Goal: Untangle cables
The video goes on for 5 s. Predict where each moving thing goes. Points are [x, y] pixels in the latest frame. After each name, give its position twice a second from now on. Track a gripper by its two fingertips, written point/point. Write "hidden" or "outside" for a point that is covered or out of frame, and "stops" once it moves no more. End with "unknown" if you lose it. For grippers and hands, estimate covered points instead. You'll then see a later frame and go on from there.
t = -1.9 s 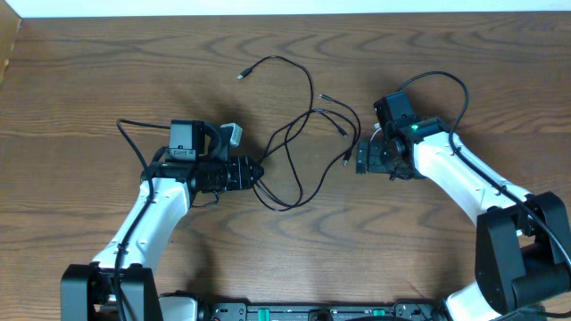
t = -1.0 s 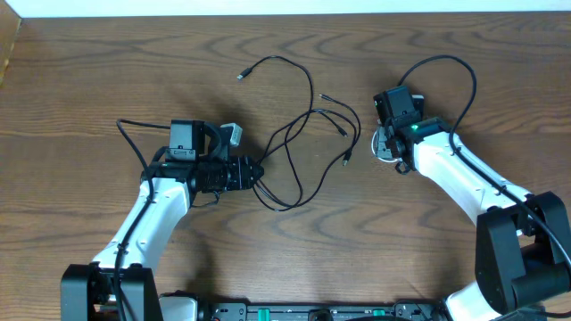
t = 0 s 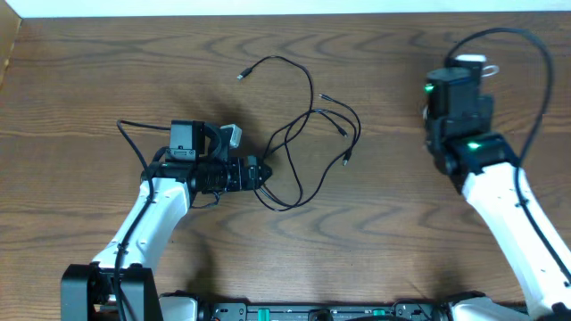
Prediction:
white cable: [462, 95] [488, 126] [505, 145] [509, 148] [512, 150] stops
robot's right gripper: [470, 96]/[470, 96] [521, 117]/[521, 117] [518, 147]/[518, 147] [498, 149]/[514, 172] [519, 136]/[523, 140] [500, 146]/[500, 146] [505, 154]/[506, 155] [500, 149]/[506, 154] [454, 135]/[467, 141] [401, 135]/[420, 139] [373, 138]/[384, 138]

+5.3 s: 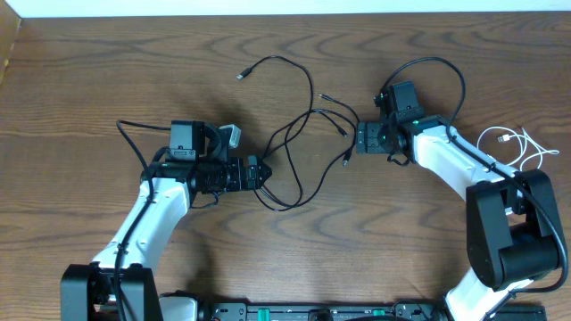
long black USB cable: [301, 132] [301, 132] [301, 132] [301, 132] [300, 132] [292, 133] [275, 135] [270, 136] stops
thin looped black cable: [300, 155] [300, 155] [300, 155] [300, 155] [299, 155] [290, 156] [269, 158] [262, 159] stops
robot's left gripper: [237, 174]/[270, 172] [237, 174]/[270, 172] [237, 175]/[270, 172] [237, 175]/[270, 172] [237, 175]/[270, 172] [237, 175]/[270, 172] [237, 175]/[270, 172] [237, 174]/[270, 172] [237, 165]/[270, 164] [241, 162]/[273, 162] [250, 118]/[266, 116]
robot's right gripper: [358, 139]/[392, 139] [360, 148]/[399, 148] [369, 129]/[412, 131] [367, 135]/[409, 137] [363, 139]/[402, 141] [352, 127]/[390, 126] [307, 155]/[342, 141] [310, 161]/[346, 146] [341, 141]/[380, 132] [374, 129]/[415, 128] [377, 128]/[418, 128]

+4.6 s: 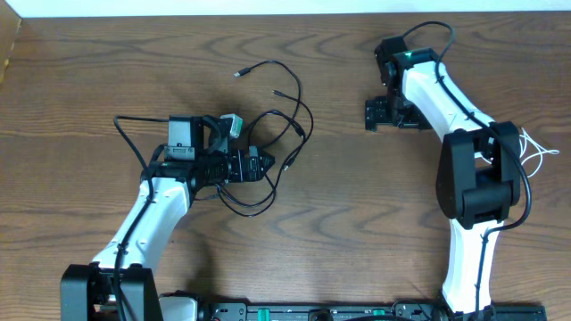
long black USB cable: [270, 136] [270, 136] [270, 136] [270, 136] [269, 134] [261, 133] [229, 134] stops
thin looped black cable: [262, 159] [262, 159] [262, 159] [262, 159] [261, 157] [254, 157] [227, 159] stops
robot's left gripper: [243, 160]/[273, 160] [262, 115]/[268, 115] [299, 135]/[301, 136] [298, 129]/[308, 131] [290, 122]/[304, 122] [264, 126]/[270, 125] [221, 130]/[227, 127] [208, 128]/[215, 124] [206, 175]/[215, 171] [217, 195]/[219, 194] [205, 222]/[227, 200]

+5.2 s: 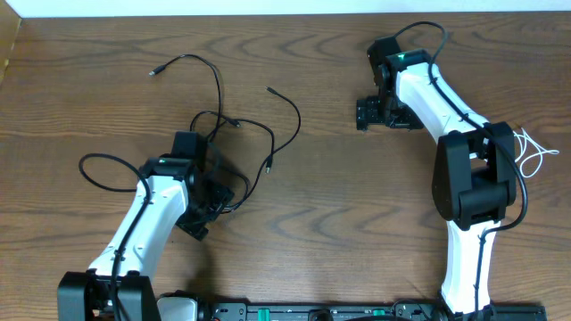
thin looped black cable: [226, 160] [226, 160] [226, 160] [226, 160] [226, 160] [226, 159] [228, 158] [229, 157] [230, 155] [232, 155] [244, 159]
robot's left gripper: [207, 230]/[226, 205] [212, 230]/[224, 207] [215, 220]/[223, 204] [216, 214]/[223, 200] [216, 213]/[223, 199] [216, 214]/[223, 199] [215, 214]/[221, 202] [217, 209]/[218, 207] [215, 204]/[216, 203] [212, 183]/[212, 182] [214, 167]/[215, 166]
robot's right gripper: [366, 128]/[406, 128] [364, 128]/[404, 128] [363, 128]/[403, 128] [363, 128]/[403, 128] [360, 129]/[400, 128] [360, 129]/[400, 128] [360, 129]/[400, 128] [360, 128]/[399, 127] [359, 128]/[399, 127] [352, 130]/[391, 129] [331, 136]/[369, 132]

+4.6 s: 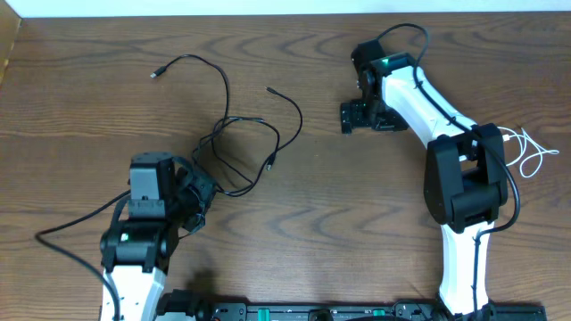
long black USB cable: [231, 128] [238, 129] [244, 130] stops
thin looped black cable: [233, 155] [247, 160] [260, 164] [276, 166] [284, 168] [282, 171] stops
robot's left gripper: [212, 181]/[212, 180] [217, 167]/[218, 166] [243, 179]/[245, 178] [266, 192]/[267, 192] [266, 204]/[268, 204] [236, 227]/[252, 223] [236, 202]/[251, 199] [236, 206]/[245, 202] [238, 205]/[247, 200] [231, 207]/[243, 200] [230, 204]/[242, 197]
robot's right gripper: [349, 131]/[388, 129] [326, 138]/[365, 132] [315, 145]/[353, 139] [300, 154]/[329, 149] [291, 155]/[316, 151] [291, 157]/[316, 150] stops

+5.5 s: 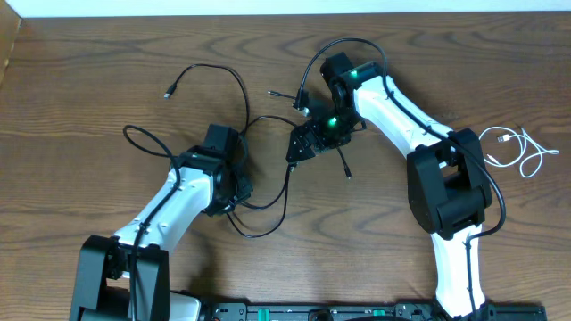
long black USB cable: [247, 133] [247, 133] [247, 133] [247, 133] [247, 133] [247, 133] [247, 133] [247, 133] [247, 130] [254, 133] [261, 135]
thin looped black cable: [278, 171] [278, 171] [278, 171] [278, 171] [278, 171] [278, 171] [278, 171] [278, 171] [278, 169] [287, 169] [295, 169]
robot's left gripper: [230, 203]/[241, 196] [230, 203]/[239, 196] [229, 197]/[238, 190] [226, 200]/[235, 194] [226, 203]/[235, 196] [226, 201]/[235, 195] [227, 200]/[234, 195] [230, 198]/[231, 197] [230, 177]/[231, 176] [230, 168]/[231, 167] [265, 174]/[266, 174]

